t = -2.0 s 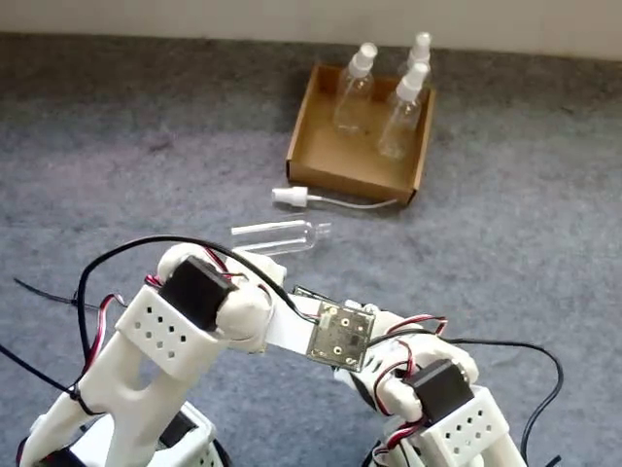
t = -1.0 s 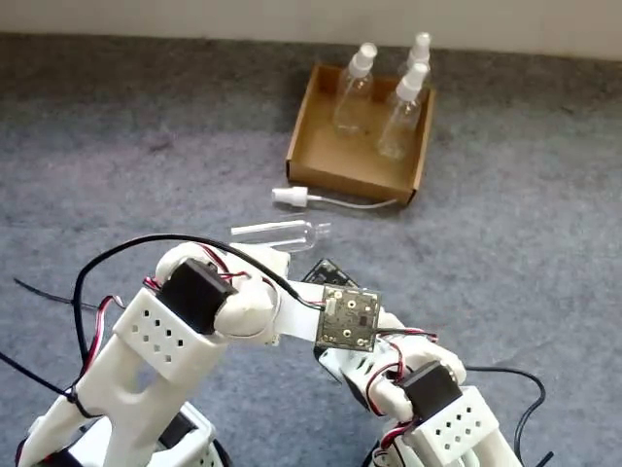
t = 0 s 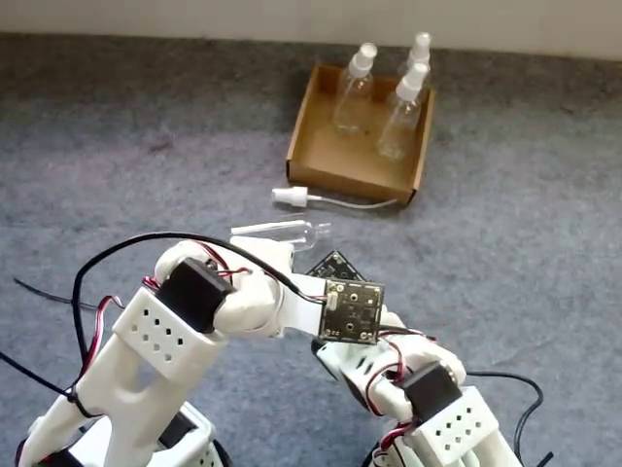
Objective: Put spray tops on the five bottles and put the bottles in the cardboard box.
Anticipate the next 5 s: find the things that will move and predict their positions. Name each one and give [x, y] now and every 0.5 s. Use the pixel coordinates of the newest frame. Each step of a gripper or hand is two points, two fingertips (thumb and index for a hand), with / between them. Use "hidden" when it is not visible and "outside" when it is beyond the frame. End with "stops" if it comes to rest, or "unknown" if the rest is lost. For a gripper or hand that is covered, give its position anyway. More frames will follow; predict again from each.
clear plastic bottle: hidden hidden [339, 290] [347, 275] [354, 262] [363, 260] [372, 258] [378, 250] [370, 216] [339, 210] [321, 224]
white spray top with tube: hidden [294, 230] [294, 218] [307, 203] [322, 193] [343, 201] [363, 210] [376, 205] [369, 168] [334, 161] [312, 178]
left gripper: [293, 302]/[294, 278] [300, 300]/[301, 257] [294, 301]/[294, 253] [280, 199]/[264, 185] [279, 125]/[250, 137] [331, 159]/[299, 166] [382, 194]/[348, 195] [363, 156]/[318, 151] [288, 143]/[242, 134] [250, 148]/[206, 135] [261, 142]/[217, 127]
right gripper: [307, 321]/[343, 292] [308, 313]/[350, 289] [319, 296]/[365, 279] [323, 278]/[373, 262] [327, 263]/[380, 249] [331, 261]/[386, 247] [336, 259]/[391, 245] [344, 241]/[402, 234] [338, 212]/[398, 206] [309, 211]/[368, 198] [290, 225]/[347, 205]

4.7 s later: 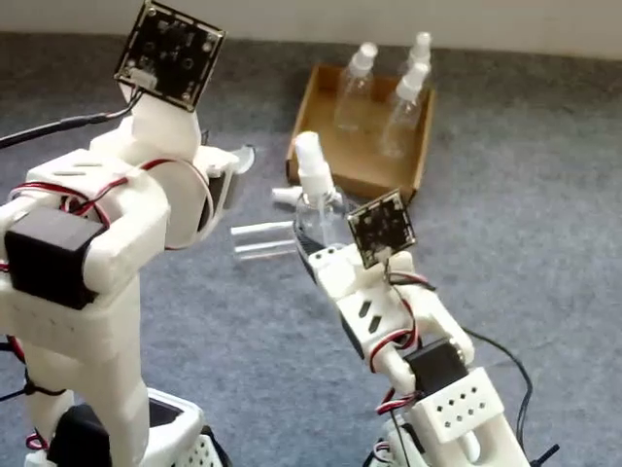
clear plastic bottle: [323, 220] [319, 227] [316, 234] [329, 233] [327, 232] [324, 235] [321, 238] [327, 227] [362, 187] [342, 116] [329, 94]
white spray top with tube: [315, 172] [310, 182] [305, 192] [326, 191] [319, 190] [314, 195] [312, 199] [318, 186] [358, 139] [333, 72] [329, 52]
left gripper: [252, 147]/[207, 132] [268, 138]/[224, 124] [284, 130]/[240, 115] [308, 175]/[269, 152] [281, 114]/[234, 95] [313, 152]/[270, 129] [314, 172]/[272, 149] [299, 190]/[260, 168] [228, 203]/[187, 192] [212, 246]/[177, 239] [212, 262]/[179, 254]
right gripper: [294, 220]/[351, 202] [288, 228]/[344, 207] [283, 236]/[338, 211] [296, 227]/[354, 206] [294, 228]/[349, 205] [293, 233]/[344, 210] [289, 238]/[343, 216] [296, 230]/[350, 211] [334, 185]/[390, 175] [324, 119]/[367, 108] [306, 89]/[350, 83]

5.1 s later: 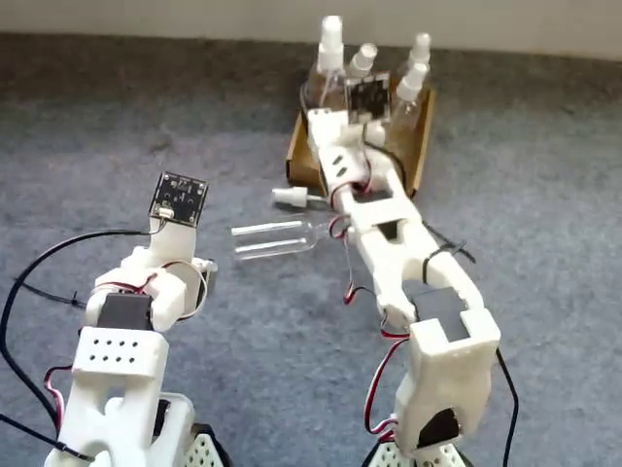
clear plastic bottle: [328, 92] [323, 126] [319, 124] [317, 124] [318, 123] [321, 123] [324, 125] [325, 126] [328, 129] [332, 133] [335, 132]
white spray top with tube: [330, 51] [322, 88] [315, 85] [311, 86] [313, 85] [316, 85] [320, 85] [323, 86] [330, 90] [337, 93] [342, 91]
right gripper: [302, 86]/[348, 81] [297, 117]/[340, 109] [294, 115]/[336, 104] [292, 116]/[335, 103] [294, 115]/[337, 103] [298, 114]/[341, 102] [302, 113]/[347, 101] [303, 113]/[350, 100] [307, 112]/[355, 101] [310, 112]/[360, 101] [311, 105]/[362, 95]
human hand: outside [383, 465]/[381, 449] [359, 461]/[383, 433] [349, 457]/[389, 426] [355, 457]/[395, 427] [360, 460]/[399, 433] [366, 465]/[402, 441] [376, 465]/[406, 442] [386, 465]/[406, 446] [396, 465]/[407, 449] [401, 465]/[405, 455]

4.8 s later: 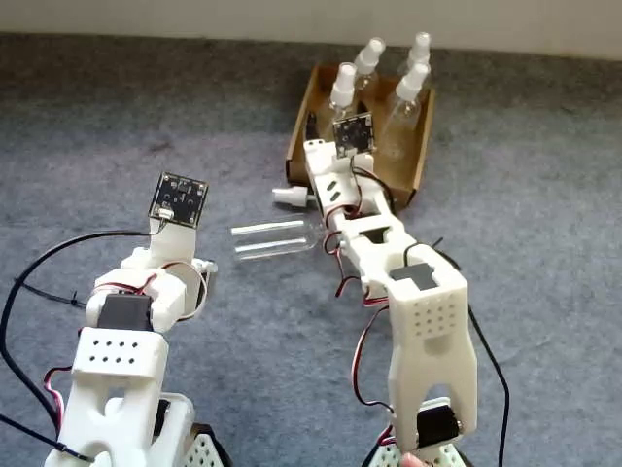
clear plastic bottle: [278, 237] [278, 237] [278, 237] [278, 237] [278, 237] [278, 237] [278, 237] [278, 239] [278, 240] [279, 246] [280, 251]
left gripper: [213, 264]/[180, 255] [213, 264]/[180, 255] [213, 264]/[180, 255] [213, 264]/[180, 255] [195, 276]/[162, 270] [174, 292]/[141, 288] [152, 308]/[119, 307] [148, 311]/[115, 310] stops
right gripper: [311, 112]/[362, 101] [311, 95]/[363, 85] [312, 63]/[367, 53] [321, 26]/[383, 16] [307, 73]/[361, 71] [288, 140]/[331, 148] [268, 208]/[301, 226] [266, 226]/[294, 250] [268, 231]/[294, 261] [267, 237]/[294, 264] [267, 243]/[294, 267]

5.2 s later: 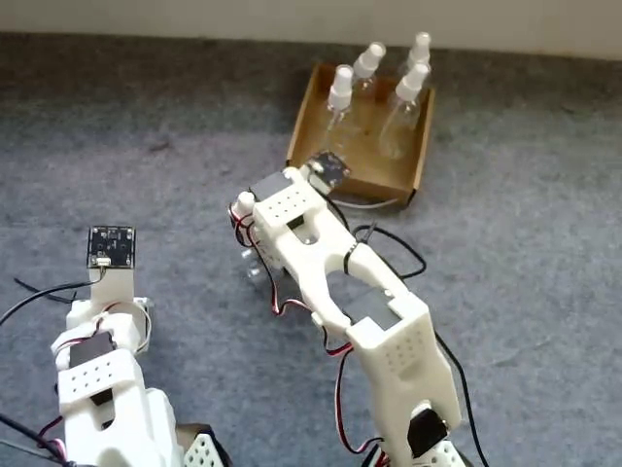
clear plastic bottle: [280, 253] [297, 256] [320, 232] hidden hidden hidden hidden hidden hidden hidden hidden
white spray top with tube: [319, 199] [319, 199] hidden [319, 199] [319, 199] [319, 199] [319, 199] [319, 199] [319, 199] [313, 207] [306, 217]
left gripper: [148, 311]/[115, 310] [151, 306]/[118, 305] [175, 284]/[142, 277] [228, 271]/[196, 258] [232, 267]/[201, 255] [236, 264]/[205, 252] [250, 248]/[220, 241] [271, 223]/[243, 223] [291, 198]/[265, 206] [294, 196]/[269, 206] [292, 200]/[269, 211]
right gripper: [266, 245]/[294, 269] [278, 258]/[315, 259] [320, 242]/[362, 232] [409, 286]/[454, 280] [414, 298]/[459, 292] [418, 309]/[464, 303] [422, 312]/[469, 307] [426, 311]/[473, 307] stops

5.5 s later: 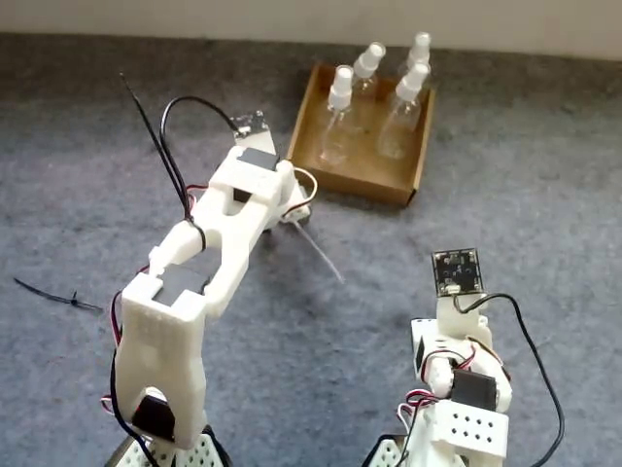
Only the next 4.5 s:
clear plastic bottle: hidden hidden hidden hidden hidden [433, 296] [382, 258] [341, 239] [329, 249] [317, 258]
white spray top with tube: [298, 227] [297, 222] [296, 219] [296, 220] [279, 226] [232, 229] [192, 214] [188, 185] [198, 152] [207, 120]
left gripper: [290, 204]/[269, 216] [287, 190]/[264, 203] [285, 185]/[261, 199] [284, 195]/[263, 209] [275, 202]/[256, 212] [239, 197]/[220, 200] [209, 183]/[179, 183] [205, 155]/[170, 156] [211, 118]/[179, 123] [217, 82]/[187, 89]
right gripper: [430, 308]/[476, 306] [430, 308]/[476, 306] [430, 308]/[476, 306] [430, 308]/[476, 306] [429, 308]/[476, 306] [420, 311]/[466, 304] [363, 282]/[408, 261] [321, 265]/[364, 237] [308, 273]/[350, 244] [295, 280]/[337, 251]

